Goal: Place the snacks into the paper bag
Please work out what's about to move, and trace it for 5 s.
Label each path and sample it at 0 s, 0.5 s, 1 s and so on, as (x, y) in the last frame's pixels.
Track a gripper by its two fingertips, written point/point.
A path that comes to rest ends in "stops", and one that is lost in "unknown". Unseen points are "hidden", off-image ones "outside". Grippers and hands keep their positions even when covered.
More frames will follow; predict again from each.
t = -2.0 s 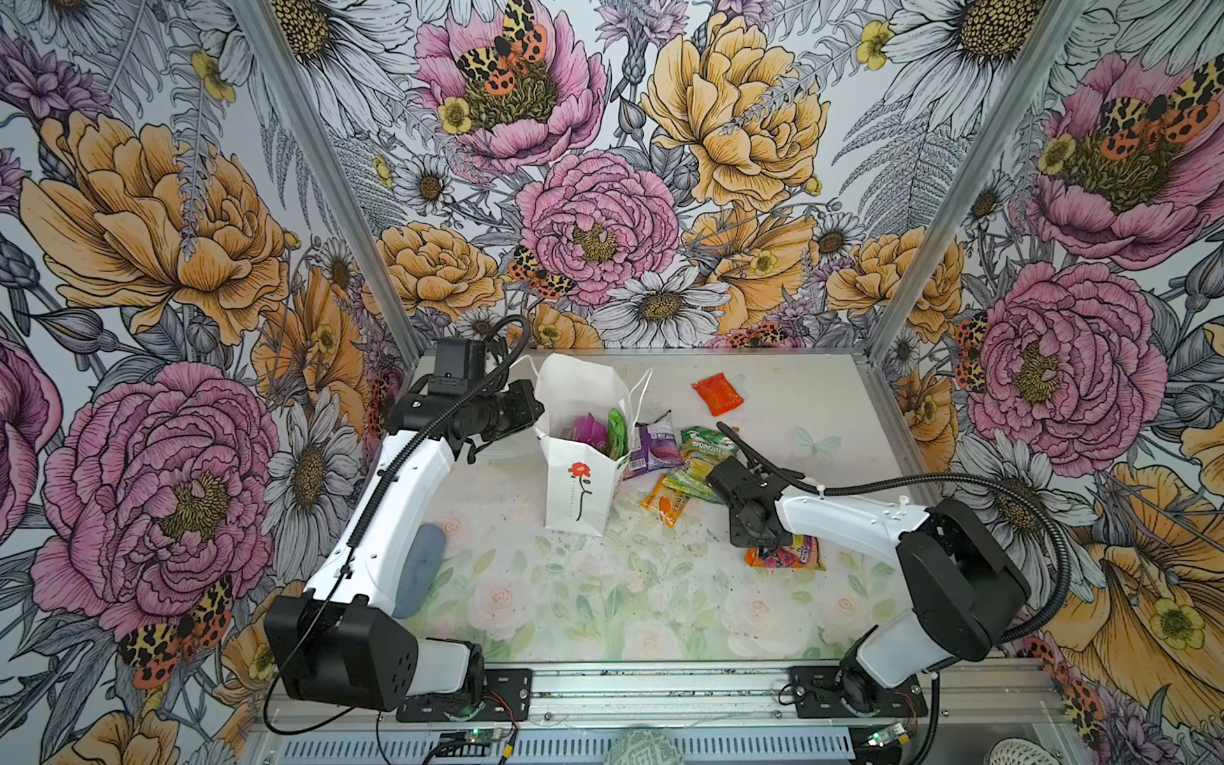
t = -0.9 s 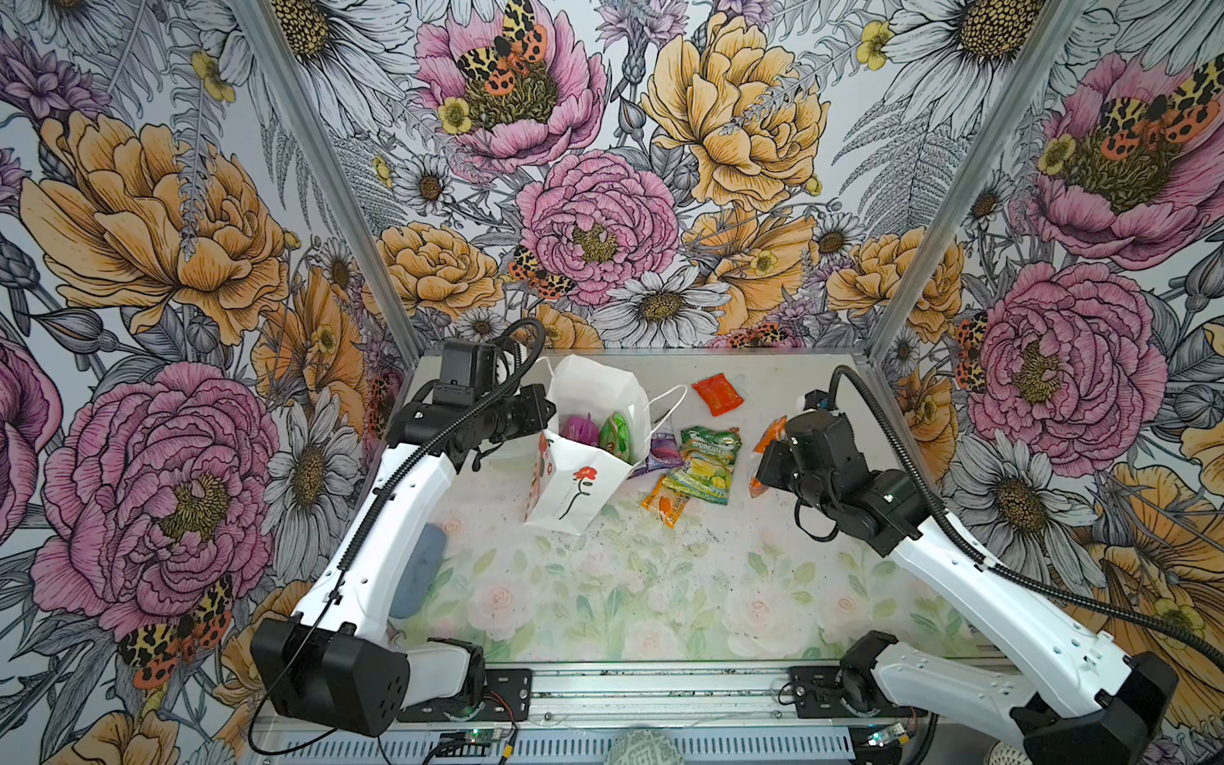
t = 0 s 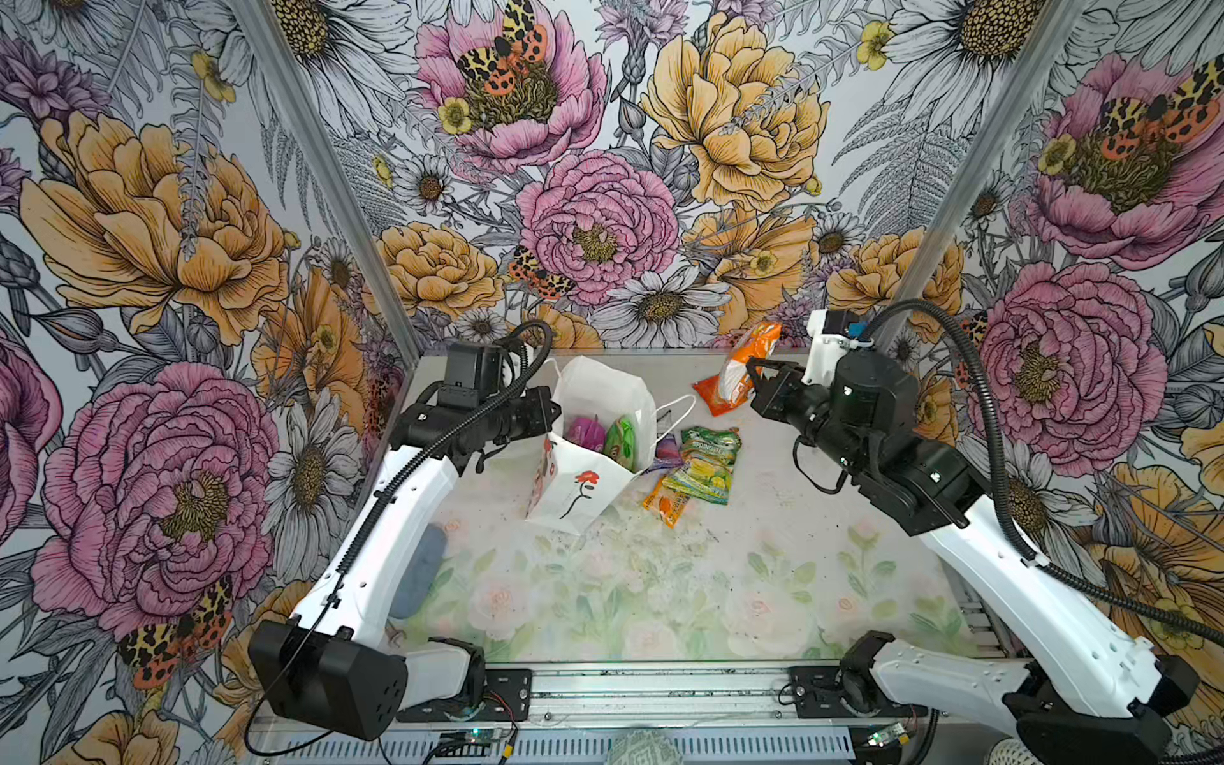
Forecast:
large orange snack pouch: (746, 365) (688, 353) (633, 371) (604, 406) (601, 418) (601, 424) (597, 433) (587, 437) (583, 439) (577, 443) (572, 441)
robot's right gripper: (749, 363)/(752, 364) (695, 351)/(697, 351) (645, 355)/(647, 355) (608, 415)/(609, 415) (612, 406)/(614, 407) (603, 418)/(604, 419) (591, 424)/(593, 425) (581, 432)/(583, 433) (577, 428)/(592, 433) (592, 398)/(614, 404) (655, 388)/(676, 390)

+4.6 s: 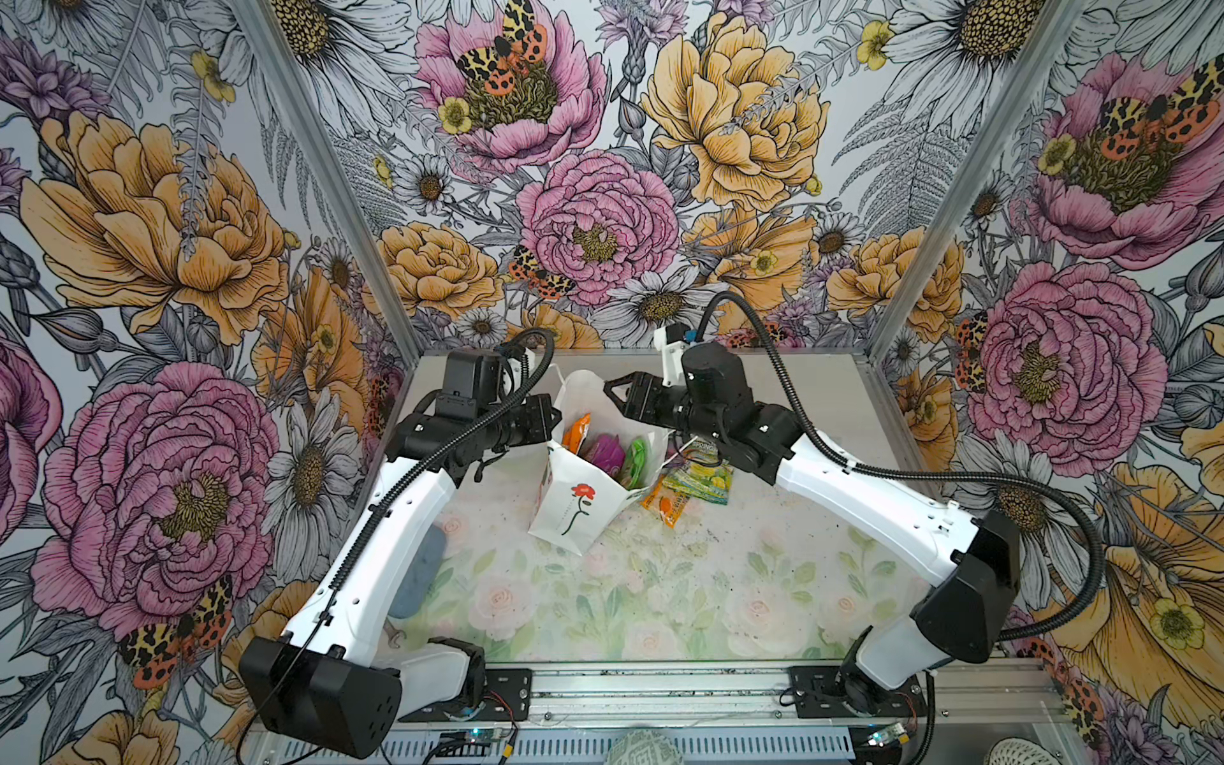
green and yellow snack pouch: (704, 465) (704, 465) (704, 465) (704, 465) (710, 484) (716, 500) (721, 505) (721, 502) (723, 500) (737, 493) (751, 458)
robot's right gripper: (606, 387)/(627, 393) (676, 390)/(698, 392) (738, 430)/(763, 440) (716, 425)/(742, 430) (700, 448)/(725, 449) (722, 487)/(750, 494) (726, 467)/(763, 464) (723, 483)/(753, 478) (733, 483)/(734, 484) (754, 475)/(755, 475) (774, 441)/(775, 441)

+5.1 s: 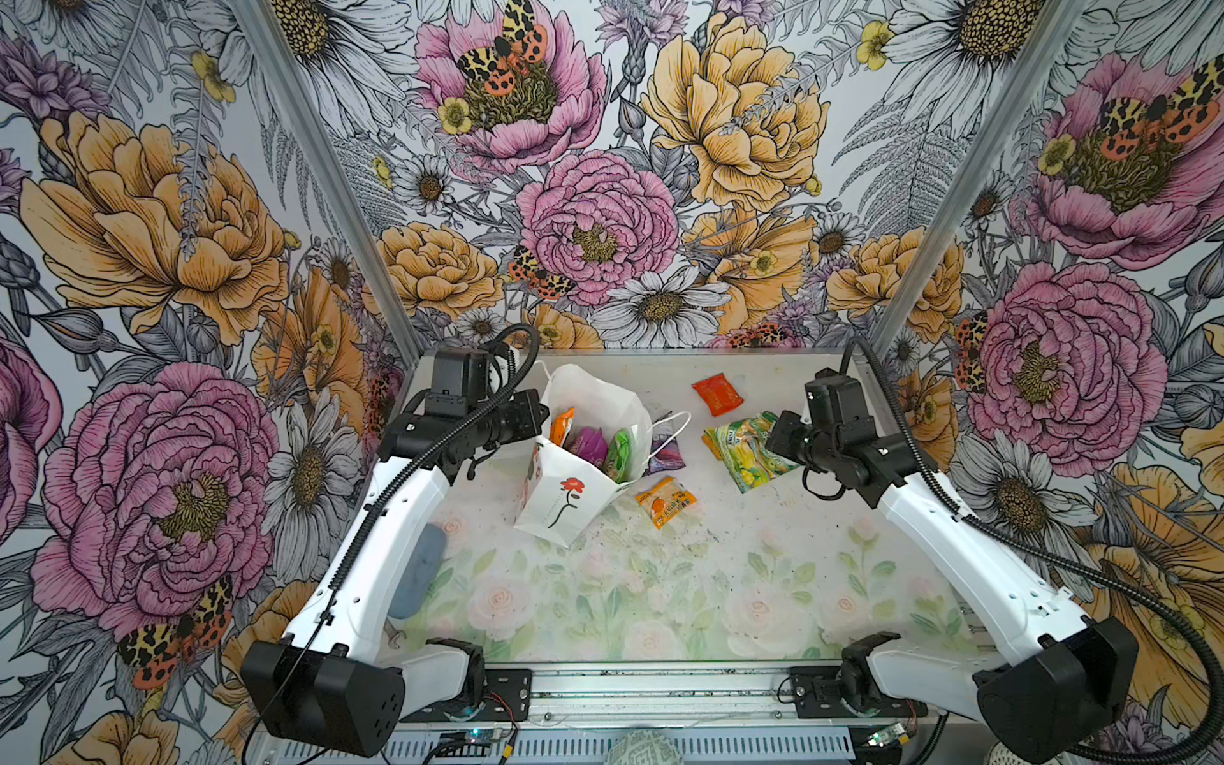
green and yellow snack pouch: (753, 449) (736, 399) (710, 360) (644, 371) (598, 416) (595, 437) (587, 449) stops
robot's right gripper: (776, 432)/(777, 433) (782, 372)/(783, 372) (747, 335)/(747, 336) (671, 348)/(672, 348) (620, 386)/(621, 386) (614, 417)/(615, 417) (592, 434)/(593, 433) (573, 450)/(573, 450) (560, 455)/(565, 454) (568, 440)/(586, 438) (613, 415)/(635, 413)

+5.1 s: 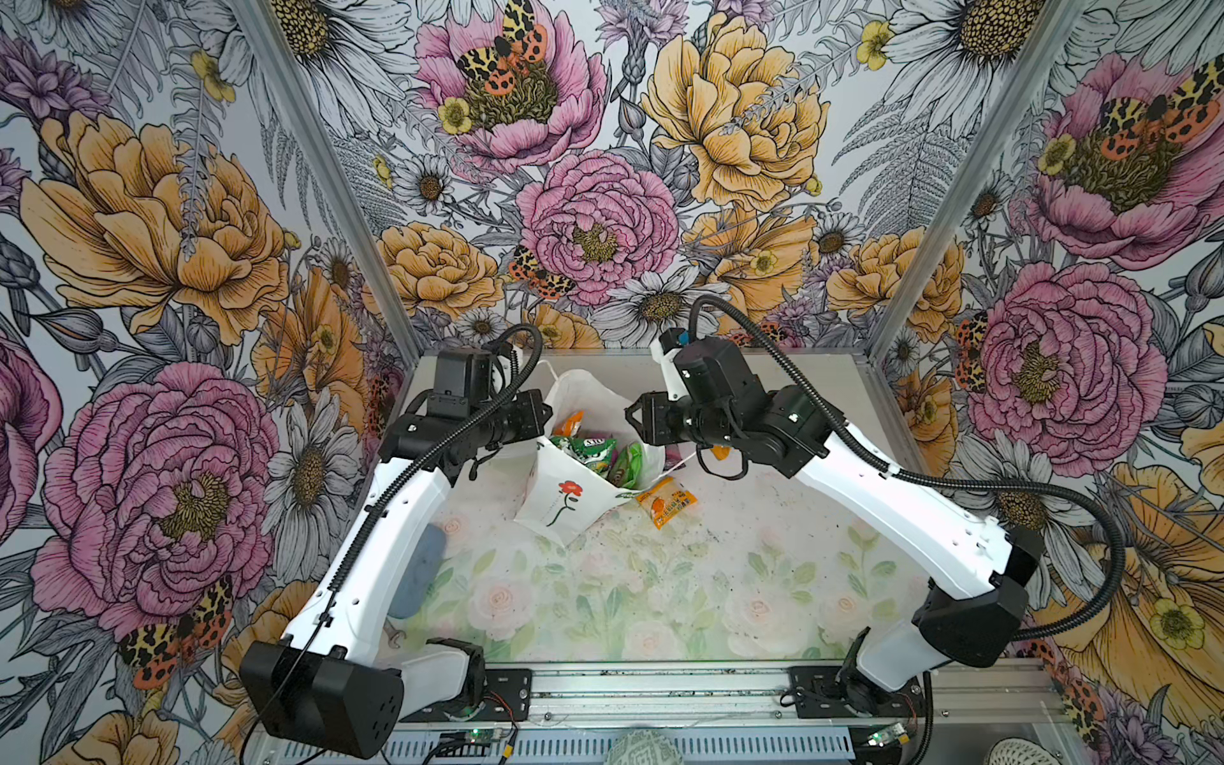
purple snack pouch: (656, 446) (656, 446) (656, 446) (657, 446) (661, 452) (675, 477) (681, 489) (680, 492) (678, 495) (676, 496) (686, 489)
small yellow-orange snack packet: (665, 501) (665, 501) (665, 501) (665, 501) (665, 506) (661, 521) (650, 532) (646, 535) stops
robot's right gripper: (629, 413)/(651, 410) (720, 402)/(742, 407) (702, 414)/(722, 422) (663, 413)/(684, 421) (659, 423)/(672, 429) (695, 461)/(706, 466) (698, 489)/(716, 496) (692, 461)/(723, 462) (685, 489)/(712, 487) (700, 487)/(701, 487) (712, 465)/(713, 466)

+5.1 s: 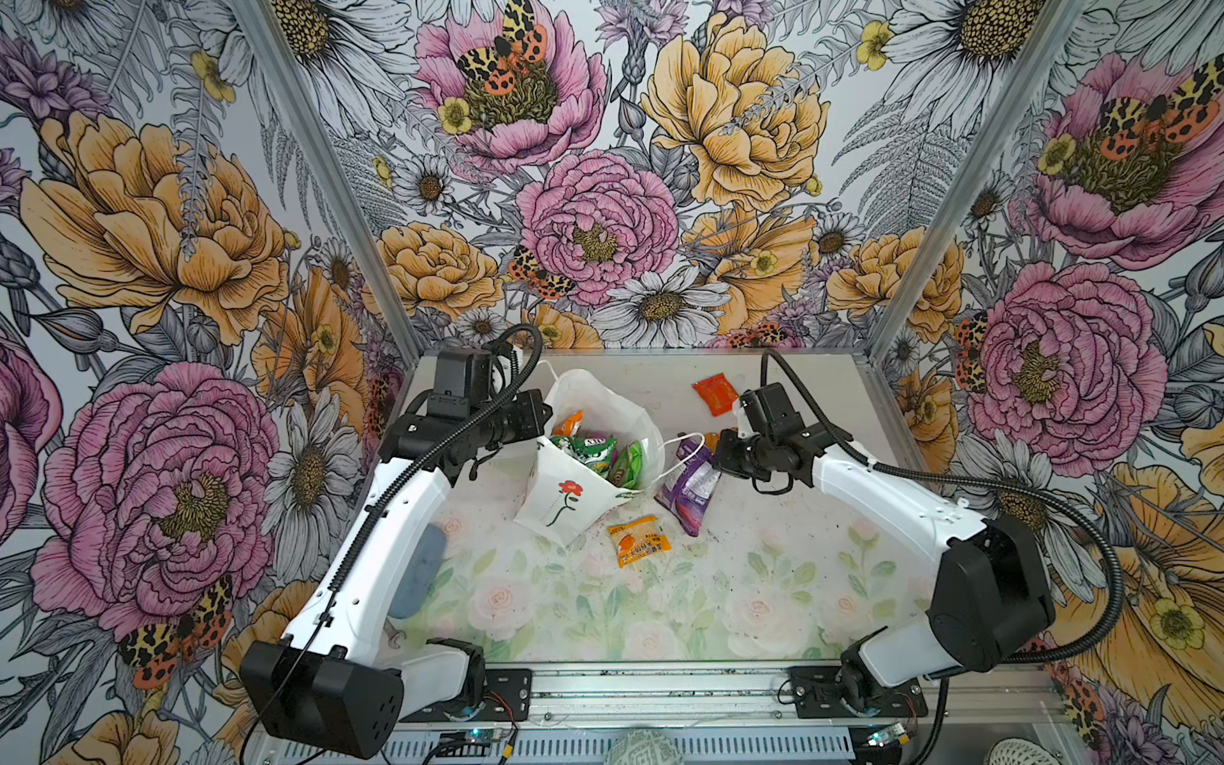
purple snack pouch: (690, 484) (720, 441) (750, 398) (702, 358) (627, 372) (591, 387) (578, 400) (578, 409) (582, 419) (585, 430) (585, 433)
robot's right gripper: (714, 460)/(715, 460) (741, 430)/(742, 431) (761, 377)/(762, 377) (711, 325)/(712, 325) (631, 352)/(631, 352) (598, 362)/(599, 362) (582, 378)/(583, 378) (578, 383)/(579, 383) (602, 415)/(603, 416) (574, 425)/(575, 426) (551, 433)/(563, 437)

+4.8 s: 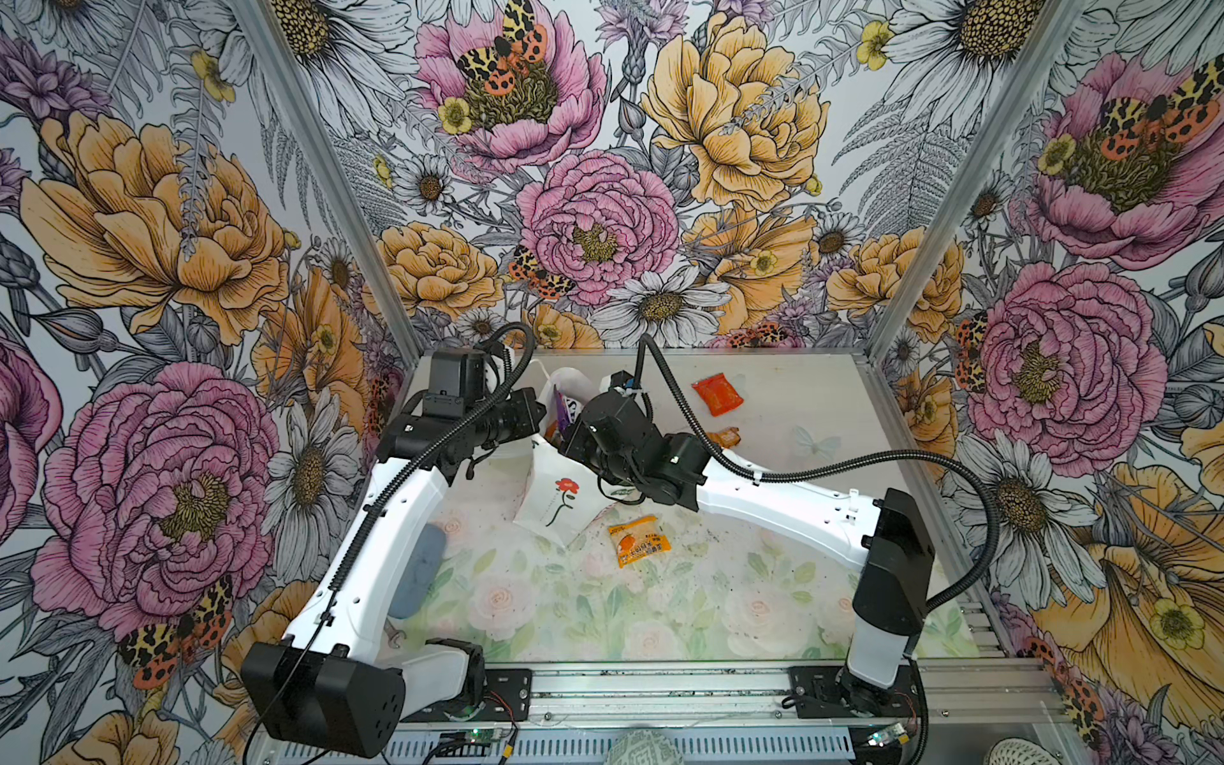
white paper bag with rose print: (581, 453) (583, 453) (585, 453) (585, 453) (585, 453) (584, 450) (588, 436) (599, 430) stops
green and yellow snack pouch: hidden hidden (579, 455) (579, 455) (579, 455) (580, 453) (584, 439) (595, 422) stops
purple snack pouch: (585, 434) (585, 432) (589, 432) (591, 432) (591, 432) (591, 426) (584, 408) (595, 402) stops
robot's right gripper: (564, 433)/(565, 433) (544, 429)/(568, 432) (605, 415)/(634, 414) (636, 451)/(661, 450) (645, 455)/(663, 456) (640, 454)/(641, 454) (625, 400)/(626, 400) (630, 388)/(631, 388) (616, 377)/(632, 379) (609, 374)/(640, 374) (602, 372)/(633, 371)

